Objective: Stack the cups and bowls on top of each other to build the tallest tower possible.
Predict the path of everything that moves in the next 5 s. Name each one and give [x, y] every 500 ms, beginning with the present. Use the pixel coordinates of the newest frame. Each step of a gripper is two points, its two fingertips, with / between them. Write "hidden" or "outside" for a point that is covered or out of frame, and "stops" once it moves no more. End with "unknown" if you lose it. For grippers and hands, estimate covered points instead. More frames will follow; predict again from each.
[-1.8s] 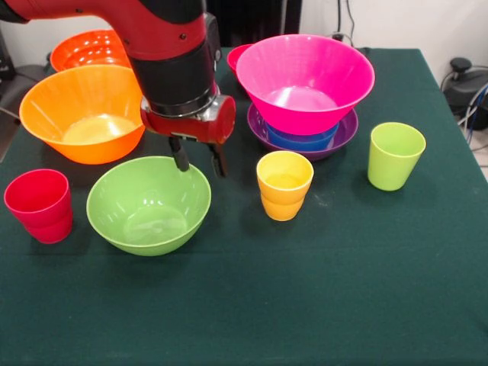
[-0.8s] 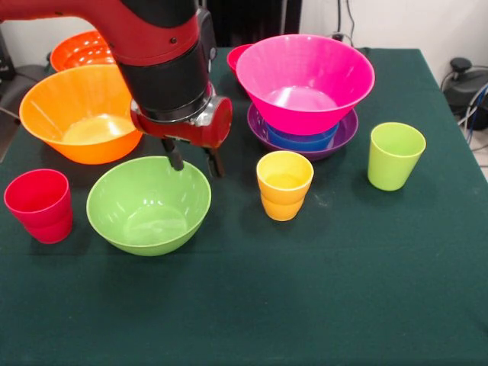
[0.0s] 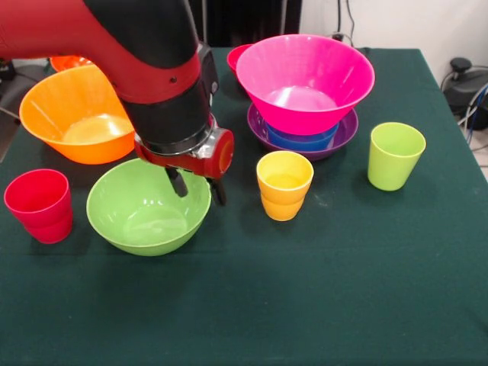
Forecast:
green bowl: [149, 205] [149, 205] [151, 203] [151, 202] [152, 201] [152, 201] [152, 201] [146, 201] [144, 201] [137, 201] [130, 199]
gripper: [223, 205]/[195, 197] [236, 208]/[208, 201] [237, 217]/[209, 210] [236, 218]/[208, 211] [233, 218]/[205, 212] [227, 219]/[200, 212] [223, 219]/[202, 214] [204, 216]/[200, 215] [203, 216]/[199, 215] [189, 207]/[189, 207] [185, 194]/[185, 194]

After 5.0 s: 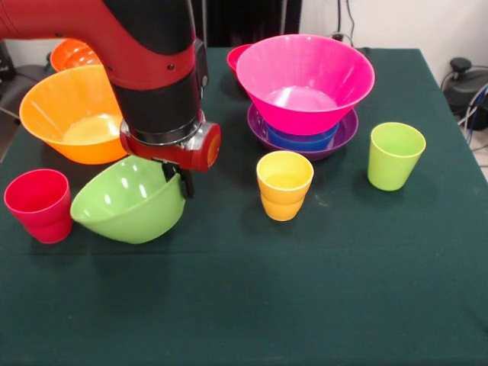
green bowl: [130, 199] [135, 188] [147, 166] [151, 137] [145, 102] [143, 61] [148, 20] [166, 1] [220, 0] [273, 6] [291, 9]
gripper: [184, 198]/[184, 198] [190, 185]/[190, 185] [204, 161]/[204, 161] [208, 130]/[208, 130] [204, 91]/[204, 91] [207, 42]/[207, 42] outside outside outside outside outside

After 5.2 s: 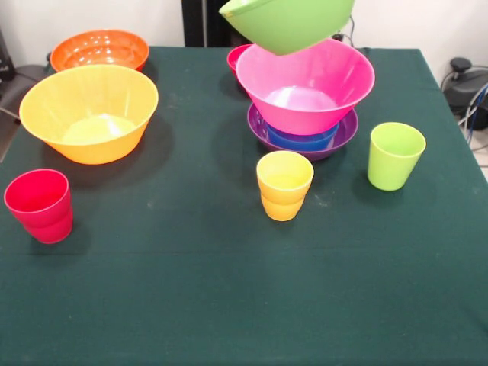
green bowl: [289, 10] [279, 11] [290, 26] [299, 38] [297, 37] [295, 37] [298, 40] [295, 52] [340, 100] [340, 108] [311, 103]
gripper: outside outside [361, 0]/[361, 0] [368, 16]/[368, 16] [364, 16]/[364, 16] [361, 18]/[361, 18] [365, 22]/[365, 22] [357, 38]/[357, 38] [371, 41]/[335, 40] [367, 41]/[331, 39] [363, 41]/[328, 38]

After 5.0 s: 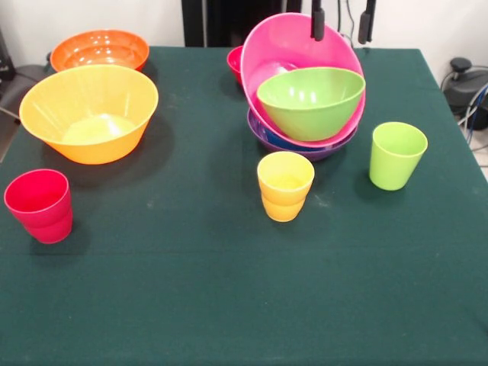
gripper: [363, 41]/[328, 38] [369, 34]/[334, 32] [369, 33]/[334, 31] [358, 33]/[323, 31] [322, 26]/[287, 23] [267, 2]/outside outside outside [250, 0]/outside [259, 19]/[228, 17] [244, 14]/[212, 12]

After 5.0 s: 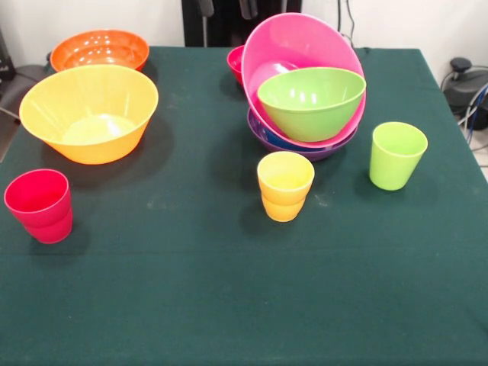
gripper: [244, 14]/[212, 12] [220, 11]/[189, 9] [210, 44]/[180, 41] [201, 66]/[173, 63] [184, 80]/[157, 77] [170, 91]/[143, 87] [139, 95]/[114, 91] [111, 99]/[88, 95] [118, 101]/[94, 97] [124, 87]/[98, 83] [134, 88]/[108, 84]

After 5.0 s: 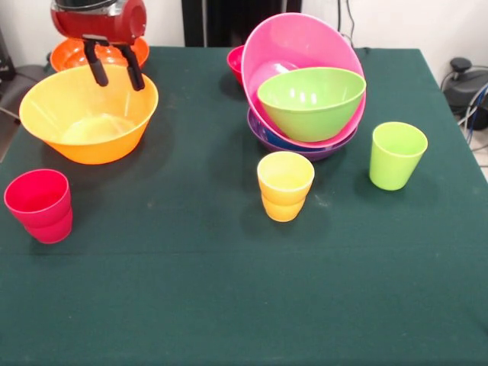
gripper: [134, 88]/[108, 84] [159, 95]/[132, 93] [170, 104]/[142, 102] [173, 117]/[147, 116] [185, 124]/[161, 122] [190, 125]/[165, 123] [174, 118]/[149, 116] [158, 110]/[132, 107] [160, 114]/[135, 110] [160, 116]/[137, 112] [161, 117]/[139, 113]

